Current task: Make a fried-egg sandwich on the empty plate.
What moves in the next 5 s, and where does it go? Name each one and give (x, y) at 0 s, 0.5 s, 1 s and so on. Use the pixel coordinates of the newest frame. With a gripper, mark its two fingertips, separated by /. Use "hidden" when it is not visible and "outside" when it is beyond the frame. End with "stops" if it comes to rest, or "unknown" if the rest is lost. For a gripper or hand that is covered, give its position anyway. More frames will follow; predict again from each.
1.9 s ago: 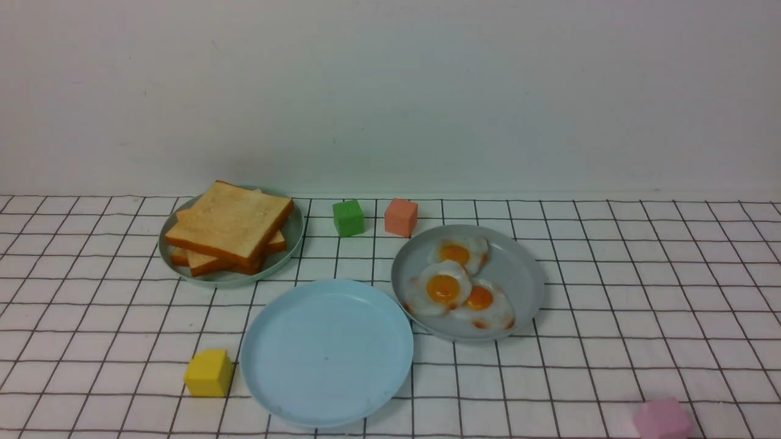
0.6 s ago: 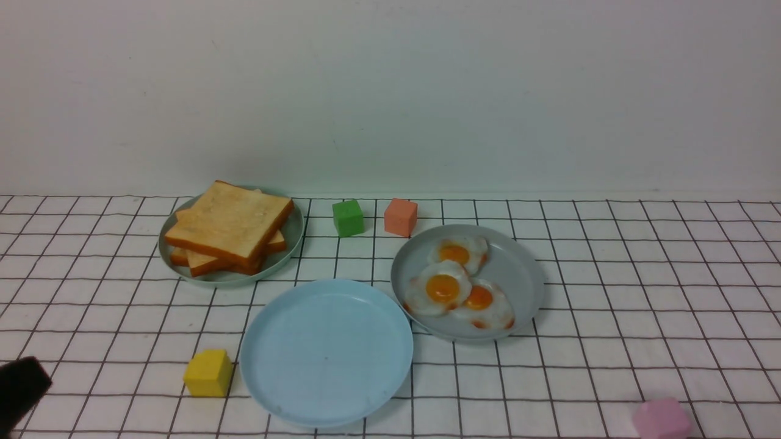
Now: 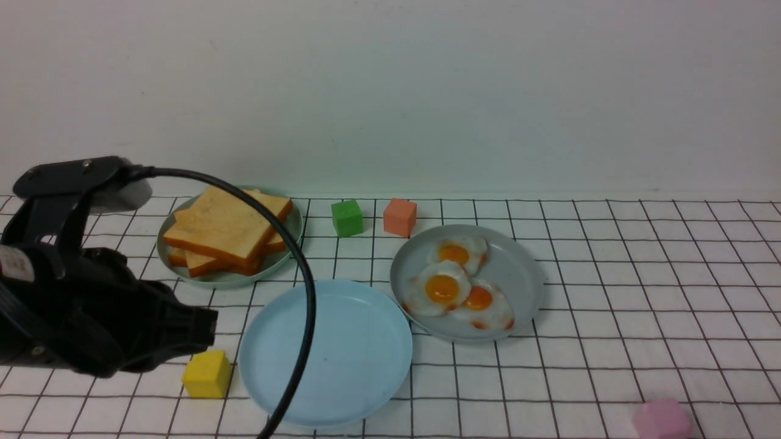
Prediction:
toast slice: (229, 224) (229, 224) (229, 224) (228, 225) (242, 243) (271, 276) (301, 324) (320, 341) (326, 357) stops
robot's left gripper: (200, 337)/(200, 337) (223, 298)/(223, 298) (248, 229)/(251, 230) (245, 215)/(276, 225) (255, 227)/(273, 234) (274, 188)/(275, 189) (332, 333)/(333, 334) (346, 346)/(354, 354) (340, 301)/(374, 320) (235, 314)/(235, 314) (188, 299)/(188, 299)
robot's right gripper: outside outside (768, 407)/(769, 407) (768, 415)/(769, 414) (768, 420)/(770, 418) (770, 419)/(773, 417) (772, 418)/(776, 416) (772, 419)/(776, 416) (741, 367)/(747, 364) (570, 279)/(576, 278) (477, 260)/(494, 258)

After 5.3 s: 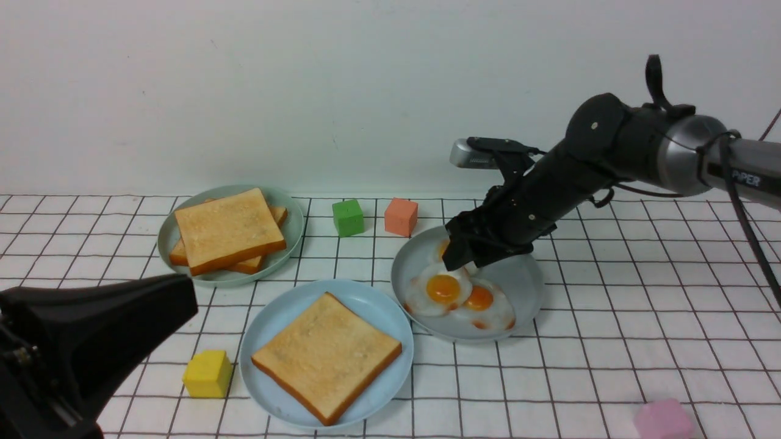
fried egg: (439, 289) (439, 289) (439, 290) (398, 285) (357, 279) (318, 327) (327, 355) stops
robot's left gripper: (188, 294)/(188, 294) (189, 295)/(189, 295) (189, 301)/(189, 301) (189, 303)/(189, 303) (200, 359)/(200, 359) (143, 335)/(143, 335) (142, 334)/(142, 334) (188, 356)/(188, 356) (222, 267)/(222, 267) (232, 224)/(245, 232) (225, 241)/(251, 263)
robot's right gripper: (447, 264)/(473, 261) (439, 264)/(465, 261) (435, 272)/(460, 270) (448, 253)/(454, 252) (400, 211)/(405, 212) (319, 294)/(325, 294) (336, 319)/(355, 320) (501, 220)/(520, 215) (650, 276)/(652, 275) (673, 321)/(677, 320) (664, 326)/(669, 323)

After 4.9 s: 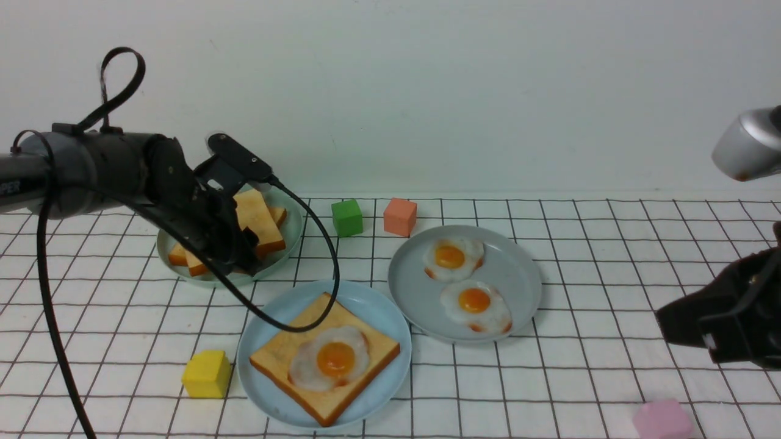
toast slice: (229, 230) (227, 229) (227, 216) (317, 315) (326, 337) (327, 345) stops
robot's left gripper: (224, 239)/(250, 261) (231, 248)/(236, 254) (242, 205)/(243, 205) (344, 324)/(345, 324) (357, 353)/(358, 354) (344, 352)/(368, 370) (293, 217)/(296, 219) (140, 387)/(140, 387) outside outside outside
robot's right gripper: (666, 324)/(671, 322) (662, 338)/(668, 335) (662, 340)/(670, 336) (667, 349)/(676, 345) (669, 353)/(678, 348) (666, 349)/(677, 343) outside outside outside outside outside

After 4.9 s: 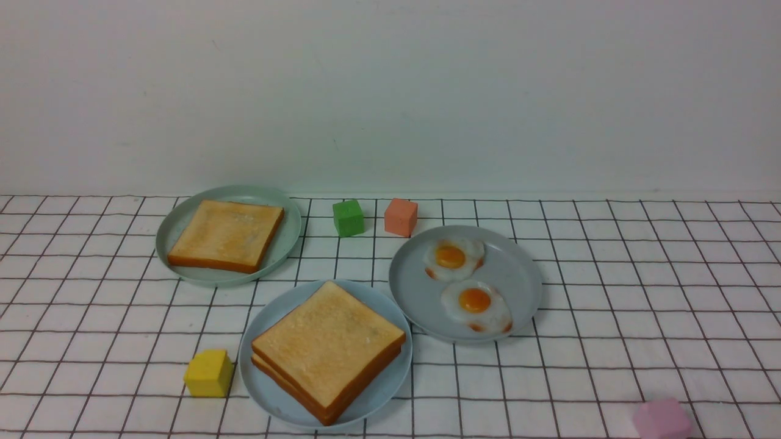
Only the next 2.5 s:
robot's left gripper: outside outside outside (12, 432)/(12, 432) outside outside

